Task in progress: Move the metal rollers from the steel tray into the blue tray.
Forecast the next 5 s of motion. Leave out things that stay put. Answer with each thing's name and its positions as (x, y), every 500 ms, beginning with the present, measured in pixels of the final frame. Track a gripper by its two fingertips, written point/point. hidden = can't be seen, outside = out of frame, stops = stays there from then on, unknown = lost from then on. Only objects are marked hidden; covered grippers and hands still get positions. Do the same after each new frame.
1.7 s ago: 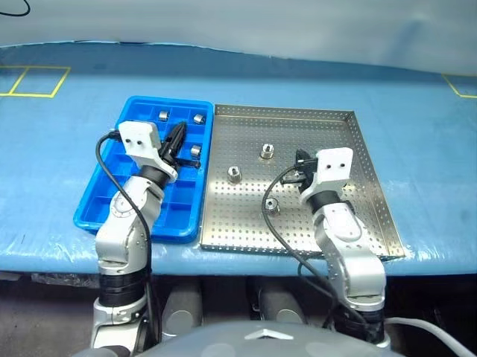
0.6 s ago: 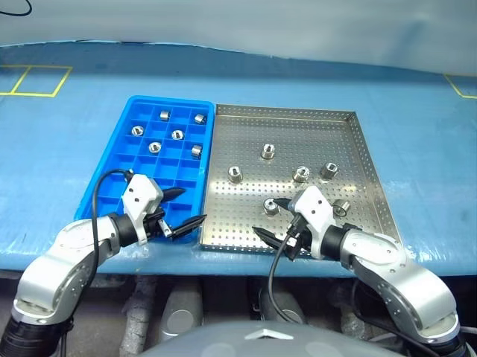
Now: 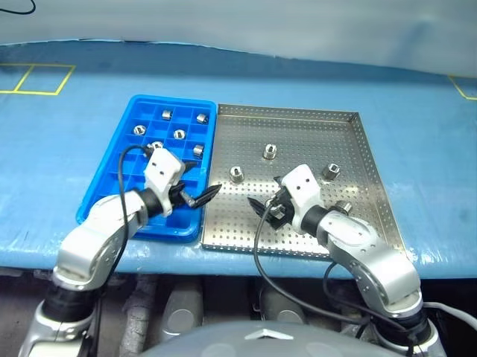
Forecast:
metal roller: (236, 174) (233, 174) (229, 173) (227, 151) (183, 128) (127, 149) (123, 162) (130, 160) (127, 163) (117, 167) (113, 169)
metal roller: (274, 206) (270, 205) (267, 204) (267, 204) (270, 205) hidden hidden hidden hidden (266, 204) (264, 201)
metal roller: (270, 152) (266, 151) (263, 150) (263, 150) (266, 151) (273, 152) (275, 153) (274, 152) (269, 152) (261, 150) (257, 150)
metal roller: (343, 208) (339, 206) (336, 204) (335, 204) (339, 206) (346, 211) (347, 212) (345, 210) (341, 208) (334, 202) (330, 200)
metal roller: hidden hidden (296, 172) (296, 172) (300, 173) (307, 176) (308, 177) (306, 176) (302, 175) (294, 172) (291, 170)
metal roller: (331, 172) (327, 170) (323, 168) (323, 168) (327, 169) (335, 173) (337, 174) (335, 173) (330, 171) (322, 167) (318, 165)
left gripper: (198, 162)/(222, 184) (214, 162)/(232, 181) (231, 163)/(242, 177) (230, 145)/(241, 154) (184, 122)/(198, 126) (124, 145)/(139, 144) (119, 157)/(134, 156) (143, 146)/(166, 150) (203, 151)/(228, 170) (256, 181)/(265, 211) (264, 188)/(271, 213)
right gripper: (247, 197)/(274, 178) (245, 204)/(271, 184) (243, 211)/(269, 191) (242, 212)/(267, 191) (239, 211)/(263, 189) (232, 212)/(256, 189) (230, 214)/(253, 190) (232, 215)/(256, 192) (252, 225)/(276, 203) (278, 237)/(304, 217) (274, 230)/(302, 211)

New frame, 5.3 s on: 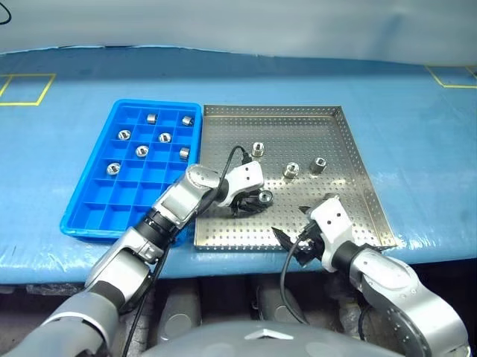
metal roller: (113, 169) (116, 167) hidden (138, 158) (144, 155) (148, 154) (124, 164) (107, 172) (104, 174) (104, 174) (112, 170)
metal roller: (265, 198) (226, 138) (129, 155) (123, 176) (120, 192) hidden (104, 206) (89, 217) (87, 219) (86, 220) (93, 214)
metal roller: (258, 150) (260, 150) (271, 152) (280, 154) (286, 155) (288, 155) (268, 151) (253, 149) (251, 148) (247, 145) (203, 124)
metal roller: (331, 200) (333, 202) (343, 209) (351, 214) (356, 218) (359, 219) (340, 207) (327, 199) (325, 198) (324, 198) (330, 200)
metal roller: (291, 170) (294, 171) (303, 176) (312, 178) (318, 181) (320, 182) (301, 174) (287, 169) (284, 169) (284, 169) (290, 170)
metal roller: (318, 165) (320, 167) (332, 172) (340, 176) (347, 179) (350, 181) (329, 170) (314, 163) (311, 162) (310, 162) (317, 165)
left gripper: (262, 190)/(268, 206) (218, 135)/(233, 147) (122, 152)/(139, 155) (116, 173)/(134, 176) (114, 189)/(132, 191) (128, 158)/(168, 162) (208, 129)/(237, 142) (241, 136)/(261, 152) (245, 142)/(259, 154) (242, 142)/(252, 150) (195, 122)/(213, 129)
right gripper: (271, 227)/(299, 208) (264, 225)/(291, 205) (227, 217)/(249, 190) (210, 213)/(229, 184) (203, 215)/(221, 184) (208, 213)/(227, 182) (237, 206)/(264, 184) (250, 206)/(279, 186) (250, 205)/(279, 186) (250, 204)/(279, 185) (232, 205)/(258, 182)

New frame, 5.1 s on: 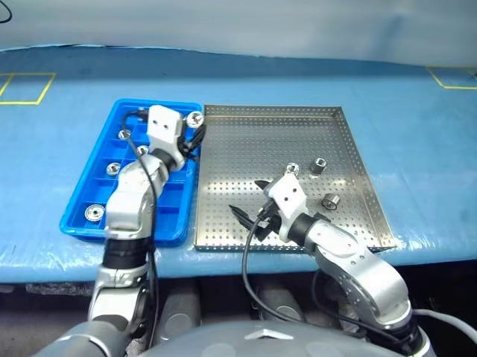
metal roller: (113, 169) hidden (140, 156) (139, 157) (117, 166) (109, 172) (111, 170) (112, 170) (122, 165) (137, 158) (141, 156)
metal roller: (95, 213) hidden hidden hidden (98, 210) (91, 216) (93, 215) (94, 213) (102, 208) (116, 198) (119, 195)
metal roller: (195, 120) (145, 159) (145, 175) (147, 184) (127, 194) (122, 198) (123, 197) (124, 196) hidden hidden hidden
metal roller: (331, 201) (351, 214) (353, 216) (352, 215) (335, 203) (328, 200) (329, 201) (310, 187) (257, 155) (211, 149) (191, 153)
metal roller: (291, 170) (312, 178) (315, 180) (313, 179) (294, 171) (287, 170) (290, 170) (291, 170) (309, 176) (313, 179) (317, 180)
metal roller: (318, 166) (341, 176) (344, 178) (342, 177) (323, 167) (314, 164) (316, 165) (317, 165) (337, 174) (342, 176) (346, 179)
left gripper: (186, 118)/(205, 124) (136, 156)/(156, 161) (135, 173)/(154, 178) (130, 151)/(168, 155) (220, 140)/(248, 159) (246, 157)/(269, 182) (244, 160)/(267, 185) (238, 165)/(260, 190) (213, 170)/(238, 194) (191, 172)/(221, 192) (188, 175)/(219, 193)
right gripper: (229, 205)/(254, 181) (199, 210)/(218, 180) (198, 211)/(218, 181) (203, 208)/(224, 178) (270, 184)/(302, 170) (313, 195)/(344, 185) (314, 199)/(338, 192) (303, 186)/(316, 181) (249, 155)/(262, 149) (205, 149)/(216, 143) (185, 154)/(196, 147)

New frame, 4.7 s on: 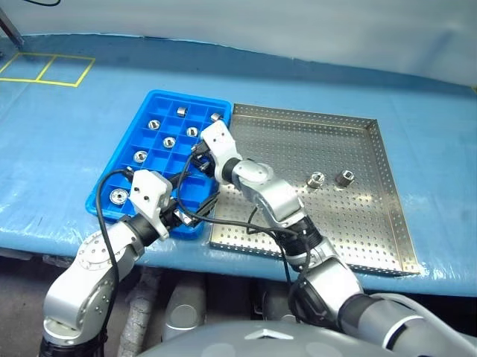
metal roller: (140, 156) (142, 155) (151, 152) (156, 150) (156, 150) (138, 158) (124, 163) (123, 164) (125, 163) (129, 161) (144, 155)
metal roller: (118, 196) (120, 195) (128, 190) hidden hidden (106, 205) (104, 206) (103, 207) (105, 206) (109, 203) (122, 194)
metal roller: hidden hidden (157, 179) (162, 177) (162, 177) (146, 184) (134, 190) (133, 191) (133, 190) hidden (160, 178)
metal roller: (199, 150) (186, 155) (184, 155) (187, 155) (192, 159) (179, 164) (166, 167) (165, 167) (167, 166) (171, 165) (184, 162)
metal roller: (316, 180) (317, 181) (325, 184) (330, 187) (332, 187) (318, 179) (306, 173) (303, 174) (283, 169) (236, 155) (203, 158)
metal roller: (345, 178) (347, 179) (355, 184) (361, 188) (361, 188) hidden hidden hidden hidden (337, 174) (350, 181)
left gripper: (189, 173)/(220, 192) (187, 176)/(218, 193) (157, 179)/(191, 194) (163, 176)/(197, 191) (173, 171)/(207, 189) (195, 169)/(224, 190) (215, 174)/(240, 199) (221, 177)/(245, 203) (213, 179)/(237, 204) (193, 183)/(220, 205) (175, 192)/(205, 211)
right gripper: (192, 151)/(204, 144) (180, 156)/(191, 149) (178, 156)/(189, 150) (180, 158)/(192, 149) (206, 145)/(226, 133) (265, 152)/(291, 140) (293, 169)/(320, 159) (290, 174)/(314, 167) (274, 170)/(290, 163) (229, 159)/(243, 150) (197, 165)/(211, 152)

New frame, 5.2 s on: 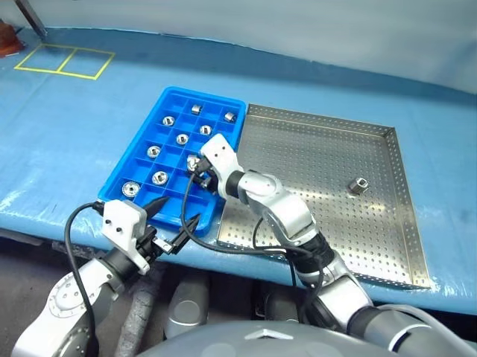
metal roller: (154, 151) (155, 151) (145, 155) (131, 161) (124, 164) (118, 167) (128, 161) (139, 157) (143, 156) (147, 154) (123, 165)
metal roller: (130, 189) (132, 188) (123, 194) (110, 202) (105, 206) (99, 210) (108, 204) hidden hidden hidden (97, 211)
metal roller: (160, 178) (161, 178) hidden (140, 188) (134, 190) (129, 193) (138, 188) (147, 184) (150, 182) (154, 180) (132, 191)
metal roller: (192, 161) (194, 160) (185, 162) (172, 166) (166, 167) (160, 169) (170, 166) (180, 163) (183, 162) (186, 162) hidden
metal roller: (194, 164) (203, 186) (198, 192) hidden hidden hidden (188, 194) (194, 192) (197, 192) (200, 191) (180, 196)
metal roller: (359, 186) (360, 186) (352, 180) hidden hidden (322, 167) (229, 157) hidden hidden hidden hidden
left gripper: (169, 197)/(200, 214) (174, 188)/(206, 208) (203, 174)/(232, 198) (216, 173)/(242, 198) (220, 175)/(245, 200) (224, 177)/(247, 202) (189, 188)/(216, 210) (177, 192)/(207, 213) (182, 179)/(212, 201) (187, 166)/(218, 188) (188, 142)/(220, 153)
right gripper: (188, 172)/(202, 158) (186, 190)/(209, 173) (282, 152)/(307, 142) (307, 160)/(332, 153) (310, 162)/(331, 157) (312, 164)/(330, 161) (222, 161)/(238, 150) (198, 168)/(215, 153) (210, 165)/(230, 150) (223, 162)/(245, 146) (274, 179)/(302, 170)

